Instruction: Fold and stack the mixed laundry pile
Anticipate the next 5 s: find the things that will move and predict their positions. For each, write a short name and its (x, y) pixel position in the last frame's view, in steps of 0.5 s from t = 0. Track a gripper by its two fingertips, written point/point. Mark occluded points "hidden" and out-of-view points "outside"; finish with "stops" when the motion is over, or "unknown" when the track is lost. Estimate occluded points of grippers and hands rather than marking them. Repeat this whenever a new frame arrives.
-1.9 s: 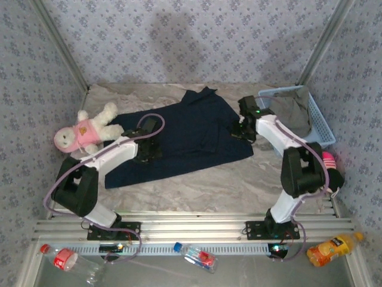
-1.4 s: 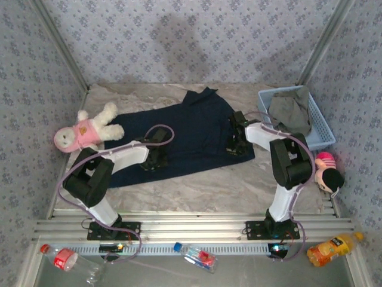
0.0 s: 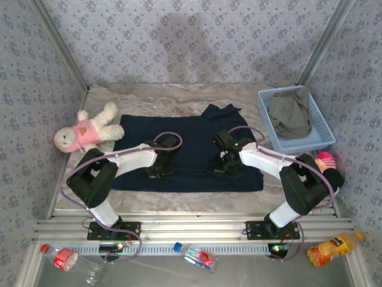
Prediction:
robot's right gripper: (219, 171)/(219, 171) (210, 159)/(215, 160) (217, 173)/(224, 173) (218, 173)/(222, 174) (220, 174)/(220, 174) (217, 167)/(218, 167) (204, 146)/(204, 146) (212, 147)/(222, 148) (213, 159)/(223, 159) (214, 154)/(214, 154) (195, 137)/(207, 134)

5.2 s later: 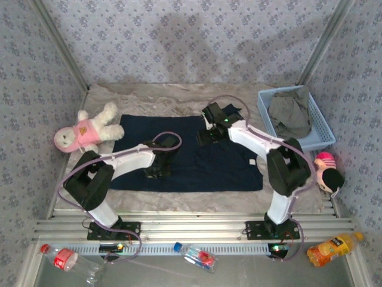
navy blue T-shirt: (189, 154) (191, 158) (193, 162) (195, 167) stops
robot's left gripper: (156, 175)/(159, 175) (151, 180)/(154, 180) (149, 183)/(162, 183) (144, 137)/(157, 134) (141, 141)/(153, 138) (139, 147)/(151, 144) (132, 147)/(144, 143) (120, 142)/(133, 137) (123, 130)/(136, 124) (128, 125)/(137, 122) (131, 124)/(133, 123)
robot's right gripper: (202, 139)/(214, 136) (232, 171)/(243, 172) (238, 173)/(253, 176) (240, 121)/(250, 125) (236, 109)/(243, 112) (237, 113)/(237, 113) (219, 110)/(229, 111) (216, 115)/(225, 115) (221, 114)/(221, 114) (217, 104)/(217, 104) (216, 103)/(216, 103)

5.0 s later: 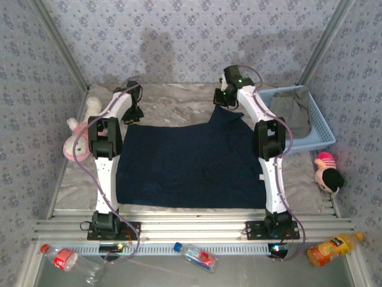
navy blue T-shirt: (195, 165) (195, 166) (195, 165) (195, 165) (194, 167) (192, 171) (192, 173) (193, 175) stops
robot's left gripper: (131, 124)/(133, 123) (126, 131)/(133, 129) (123, 126)/(133, 123) (128, 128)/(135, 126) (131, 129)/(131, 129) (126, 131)/(126, 131) (127, 152)/(127, 152) (119, 153)/(134, 148) (133, 157)/(146, 153) stops
robot's right gripper: (216, 103)/(216, 103) (219, 106)/(219, 106) (217, 107)/(217, 107) (217, 108)/(217, 108) (219, 109)/(219, 109) (226, 121)/(227, 121) (221, 153)/(228, 154) (247, 145)/(256, 148) (242, 147)/(250, 150) (250, 161)/(255, 162) (257, 160)/(257, 160)

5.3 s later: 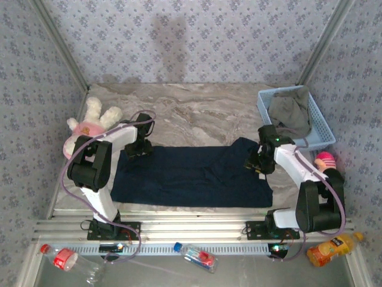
robot's right gripper: (248, 166)/(256, 170) (231, 168)/(239, 174) (226, 170)/(234, 175) (230, 164)/(230, 164) (227, 183)/(236, 189) (245, 153)/(253, 157) (238, 144)/(241, 145) (236, 145)/(243, 148) (238, 151)/(239, 151) (260, 177)/(261, 178) (262, 160)/(270, 166)

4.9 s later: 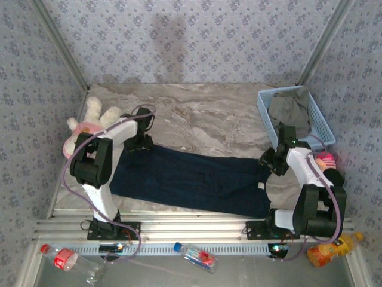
navy blue T-shirt: (190, 181) (190, 181) (190, 179) (190, 172) (189, 164) (183, 151) stops
robot's left gripper: (132, 153)/(147, 149) (134, 155)/(149, 152) (131, 155)/(145, 151) (145, 148)/(159, 147) (146, 147)/(160, 144) (150, 132)/(165, 131) (189, 158)/(200, 158) (203, 157)/(209, 157) (206, 157)/(206, 157) (205, 145)/(205, 145) (205, 145)/(205, 145)
robot's right gripper: (262, 163)/(271, 170) (265, 161)/(265, 161) (265, 157)/(270, 161) (236, 160)/(246, 163) (225, 143)/(234, 146) (228, 123)/(240, 128) (237, 154)/(247, 157) (236, 157)/(246, 162) (236, 157)/(246, 161) (231, 156)/(235, 159) (224, 128)/(228, 130)

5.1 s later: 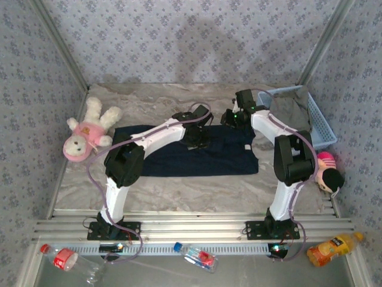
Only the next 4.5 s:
robot's left gripper: (203, 146)/(204, 146) (201, 146)/(201, 145) (201, 146)/(201, 146) (201, 146)/(201, 146) (201, 143)/(201, 143) (201, 144)/(201, 143) (196, 158)/(197, 158) (177, 146)/(186, 145) (167, 161)/(174, 161) (194, 160)/(206, 157)
robot's right gripper: (223, 122)/(227, 124) (231, 148)/(234, 149) (227, 149)/(229, 150) (224, 148)/(228, 149) (229, 139)/(229, 139) (233, 141)/(233, 142) (233, 170)/(237, 173) (234, 156)/(242, 161) (223, 151)/(230, 155) (212, 112)/(220, 116)

